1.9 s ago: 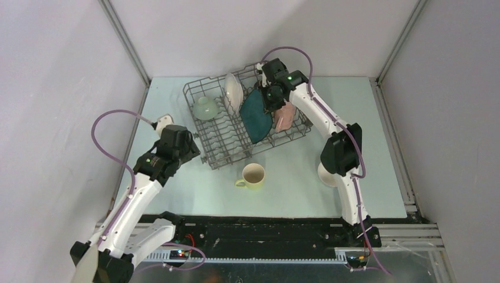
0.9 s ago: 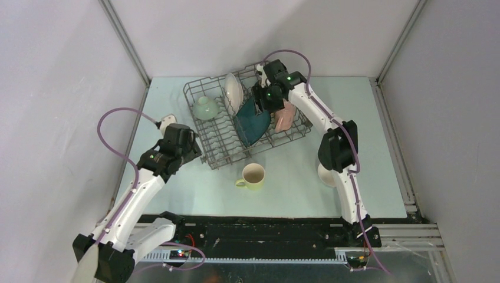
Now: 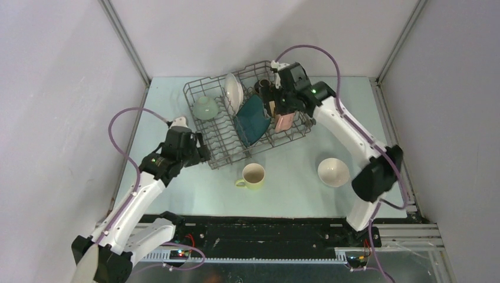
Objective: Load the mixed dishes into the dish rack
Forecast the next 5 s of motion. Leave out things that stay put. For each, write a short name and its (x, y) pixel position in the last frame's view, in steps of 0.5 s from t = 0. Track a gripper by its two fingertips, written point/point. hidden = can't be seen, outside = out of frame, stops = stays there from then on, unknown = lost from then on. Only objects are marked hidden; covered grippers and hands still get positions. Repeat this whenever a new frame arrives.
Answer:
white bowl: (334, 172) (334, 172) (334, 172) (334, 172) (334, 172) (334, 172) (335, 172) (339, 167) (339, 154) (307, 124) (298, 118)
yellow-green mug: (252, 177) (252, 177) (252, 177) (251, 178) (257, 173) (266, 181) stops
robot's left gripper: (190, 157)/(209, 152) (223, 166)/(243, 169) (238, 170)/(252, 175) (245, 173)/(245, 173) (247, 165)/(247, 165) (261, 176)/(261, 176) (260, 173)/(267, 176) (247, 158)/(266, 165) (237, 142)/(257, 152) (263, 124)/(281, 144) (276, 119)/(294, 142)
robot's right gripper: (264, 115)/(286, 109) (277, 156)/(298, 148) (281, 161)/(301, 155) (284, 157)/(303, 156) (296, 154)/(315, 157) (308, 167)/(328, 172) (309, 169)/(323, 172) (321, 163)/(321, 163) (323, 145)/(323, 145) (302, 118)/(302, 118) (297, 114)/(297, 114)

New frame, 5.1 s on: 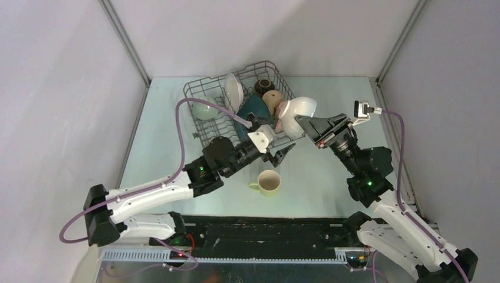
white bowl: (298, 117) (295, 118) (293, 118) (291, 120) (290, 122) (272, 116) (233, 109) (220, 116) (217, 120) (216, 124) hidden
robot's left gripper: (277, 119)/(295, 142) (273, 117)/(293, 139) (274, 117)/(293, 140) (279, 122)/(292, 140) (279, 124)/(291, 142) (262, 117)/(276, 133) (219, 111)/(233, 122) (215, 115)/(224, 127) (213, 121)/(221, 133) stops
robot's right gripper: (296, 115)/(296, 115) (293, 117)/(293, 117) (291, 117)/(291, 117) (289, 119)/(289, 119) (288, 120)/(289, 119) (278, 116)/(282, 117) (282, 109)/(287, 115) (303, 116)/(312, 118) (303, 118)/(313, 120) (297, 125)/(309, 128) (296, 139)/(311, 142)

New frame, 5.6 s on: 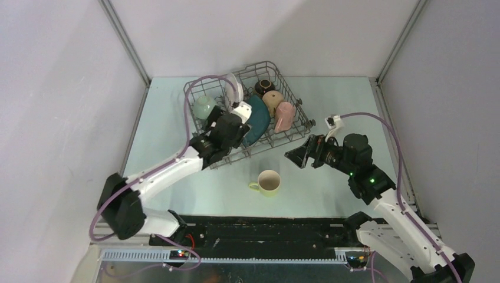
yellow-green mug: (267, 182) (267, 182) (267, 182) (269, 181) (275, 162) (271, 145) (260, 136) (255, 131) (240, 129) (221, 125) (222, 127)
robot's left gripper: (212, 120)/(233, 131) (209, 143)/(231, 145) (218, 160)/(237, 159) (225, 172)/(238, 166) (241, 167)/(246, 156) (251, 148)/(247, 131) (257, 149)/(253, 133) (260, 145)/(259, 142) (249, 144)/(249, 143) (216, 138)/(218, 138) (217, 140)/(219, 141)
robot's right gripper: (286, 153)/(301, 150) (267, 170)/(282, 161) (273, 177)/(286, 169) (277, 182)/(277, 181) (286, 153)/(287, 152) (279, 130)/(280, 129) (266, 122)/(267, 120) (261, 119)/(262, 117) (262, 125)/(274, 108) (273, 129)/(285, 112) (267, 147)/(276, 129)

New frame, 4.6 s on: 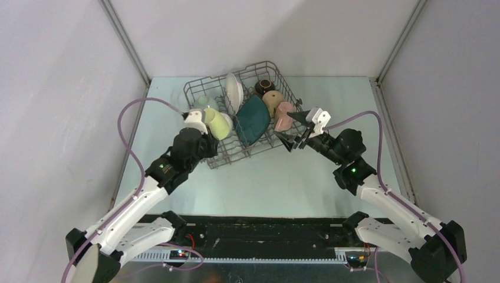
yellow-green mug: (216, 124) (224, 128) (228, 130) (229, 133) (229, 137) (230, 141) stops
robot's left gripper: (215, 140)/(217, 139) (219, 140)/(220, 141) (222, 139)/(223, 140) (221, 148)/(222, 149) (220, 145)/(225, 149) (209, 136)/(225, 148) (200, 124)/(221, 134) (157, 141)/(178, 131) (154, 145)/(175, 137) (158, 139)/(179, 132) (160, 140)/(181, 135)
robot's right gripper: (274, 130)/(286, 113) (269, 149)/(279, 131) (276, 155)/(285, 136) (274, 156)/(283, 138) (272, 157)/(281, 138) (271, 158)/(282, 137) (282, 140)/(303, 125) (329, 128)/(352, 128) (334, 140)/(355, 143) (330, 137)/(351, 138) (331, 135)/(352, 136)

